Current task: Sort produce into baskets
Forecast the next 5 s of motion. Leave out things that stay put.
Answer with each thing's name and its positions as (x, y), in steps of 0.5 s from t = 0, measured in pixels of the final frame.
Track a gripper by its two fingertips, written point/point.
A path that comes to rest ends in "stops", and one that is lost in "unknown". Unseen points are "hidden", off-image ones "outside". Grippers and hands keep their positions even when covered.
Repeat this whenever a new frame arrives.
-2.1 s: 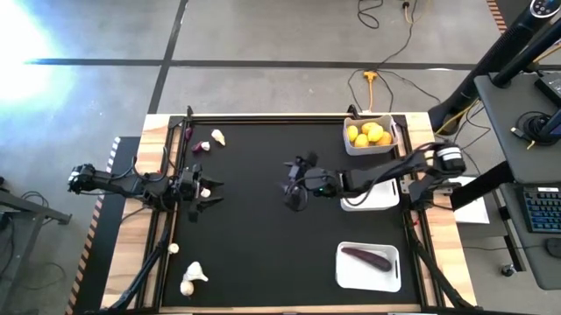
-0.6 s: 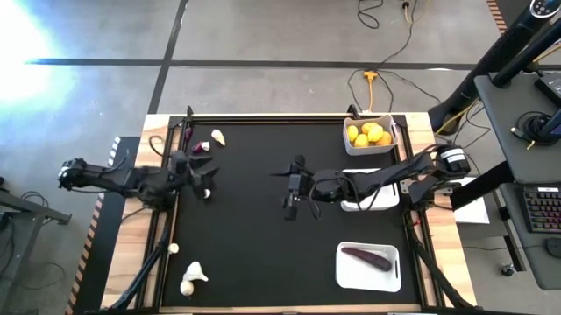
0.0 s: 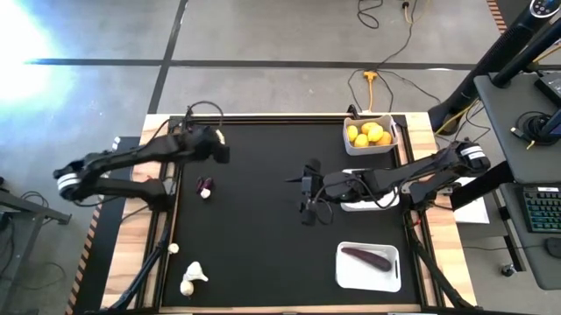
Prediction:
long-stemmed garlic bulb: (218, 136) (218, 136) (224, 140) (249, 157) (273, 189) (274, 201) (268, 199) stops
small round garlic bulb: (205, 192) (205, 192) (205, 192) (205, 192) hidden hidden hidden hidden hidden hidden (263, 179)
left gripper: (211, 134)/(221, 147) (211, 134)/(224, 144) (219, 137)/(229, 144) (248, 154)/(250, 161) (274, 185)/(272, 194) (274, 193)/(271, 208) (249, 191)/(245, 209) (216, 193)/(210, 207) (208, 188)/(203, 200) (211, 188)/(208, 196) (246, 179)/(245, 187)
right gripper: (284, 180)/(284, 182) (286, 181)/(286, 183) (286, 181)/(286, 183) (295, 183)/(295, 184) (302, 183)/(302, 185) stops

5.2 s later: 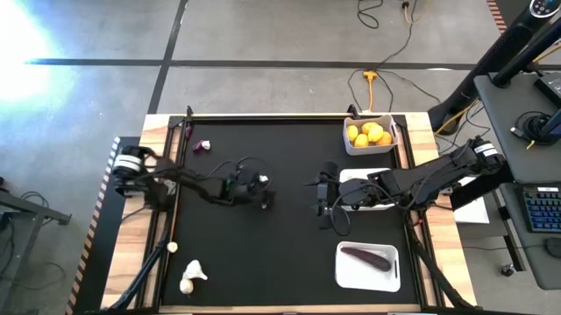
small round garlic bulb: (263, 179) (272, 176) (273, 179) (273, 179) (273, 180) (277, 187) (320, 192) hidden hidden hidden hidden
left gripper: (263, 175)/(263, 183) (272, 172)/(272, 181) (259, 174)/(262, 190) (250, 208)/(257, 221) (252, 211)/(258, 226) (253, 216)/(260, 232) (254, 205)/(260, 227) (260, 188)/(269, 205) (263, 187)/(273, 200) (263, 189)/(271, 203) (264, 193)/(268, 203)
right gripper: (302, 183)/(302, 185) (302, 182)/(302, 184) (296, 175)/(296, 179) (277, 166)/(279, 179) (273, 174)/(275, 186) (277, 182)/(279, 191) (321, 189)/(320, 197) (353, 188)/(354, 196) (360, 183)/(362, 191) (357, 179)/(361, 192) (339, 177)/(340, 192)

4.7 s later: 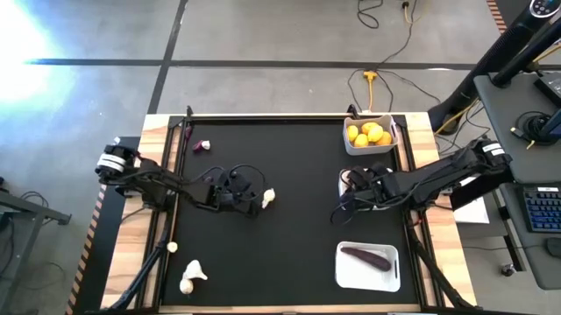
long-stemmed garlic bulb: (268, 199) (275, 198) (286, 196) hidden hidden hidden hidden hidden hidden hidden hidden
left gripper: (262, 190)/(270, 204) (271, 193)/(275, 203) (276, 191)/(279, 203) (260, 188)/(263, 206) (246, 190)/(246, 208) (247, 189)/(246, 206) (259, 183)/(259, 201) (266, 178)/(267, 196) (257, 169)/(260, 187) (224, 139)/(234, 154) (203, 136)/(214, 147)
right gripper: (355, 178)/(359, 193) (325, 183)/(325, 201) (297, 192)/(298, 211) (284, 189)/(287, 206) (283, 192)/(286, 203) (316, 197)/(319, 206) (352, 191)/(356, 199) (362, 183)/(367, 194) (360, 179)/(366, 194) (352, 178)/(357, 194) (348, 181)/(350, 198)

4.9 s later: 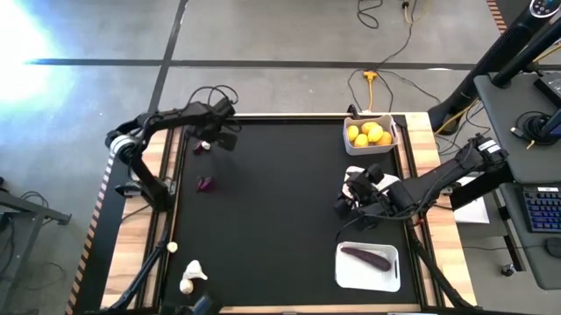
small pointed garlic bulb: (205, 145) hidden hidden hidden hidden (280, 199) (283, 200) (283, 200) (283, 200) (284, 200) (293, 199)
left gripper: (202, 136)/(214, 148) (204, 136)/(214, 146) (205, 136)/(213, 144) (206, 136)/(213, 142) (245, 163)/(248, 170) (276, 190)/(275, 198) (282, 192)/(280, 208) (268, 193)/(267, 209) (264, 192)/(265, 208) stops
right gripper: (348, 181)/(351, 198) (347, 181)/(350, 198) (346, 181)/(349, 198) (345, 181)/(348, 198) (329, 183)/(329, 202) (314, 188)/(312, 207) (309, 191)/(307, 210) (296, 197)/(297, 216) (290, 198)/(292, 213) (286, 197)/(288, 209) (293, 194)/(295, 203)

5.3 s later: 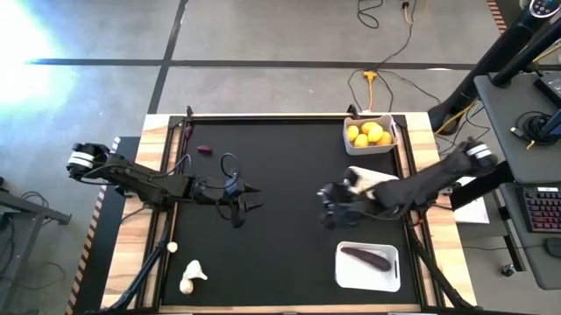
left gripper: (261, 191)/(264, 204) (262, 191)/(265, 204) (263, 190)/(265, 204) (234, 195)/(230, 209) (211, 216)/(201, 228) (202, 254)/(187, 262) (202, 268)/(185, 277) (202, 268)/(187, 277) (202, 268)/(188, 277) (221, 253)/(211, 262) (246, 233)/(238, 244)
right gripper: (321, 190)/(321, 198) (360, 186)/(364, 194) (362, 181)/(366, 192) (353, 182)/(356, 196) (342, 187)/(340, 202) (332, 193)/(324, 207) (330, 192)/(323, 207) (330, 192)/(323, 207) (330, 192)/(323, 207) (318, 196)/(313, 212) (302, 200)/(300, 218)

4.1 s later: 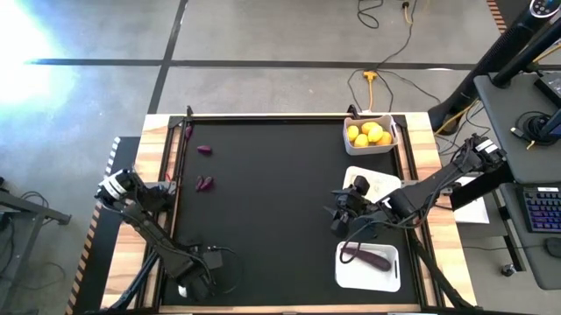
large white garlic bulb: hidden hidden hidden (273, 215) hidden hidden hidden (291, 195) (346, 184) (357, 183) hidden
left gripper: (202, 269)/(188, 277) (226, 249)/(216, 259) (251, 229)/(244, 240) (275, 209)/(272, 221) (276, 209)/(272, 222) (276, 208)/(272, 223) (276, 207)/(272, 223) (254, 206)/(250, 224) (213, 246)/(198, 257) (197, 272)/(180, 281) (194, 282)/(178, 290)
right gripper: (330, 192)/(323, 207) (314, 197)/(310, 213) (298, 201)/(297, 219) (282, 206)/(285, 225) (280, 207)/(283, 223) (278, 207)/(281, 222) (275, 208)/(279, 220) (294, 190)/(291, 202) (349, 180)/(344, 191) (361, 179)/(356, 190) (354, 177)/(350, 193)

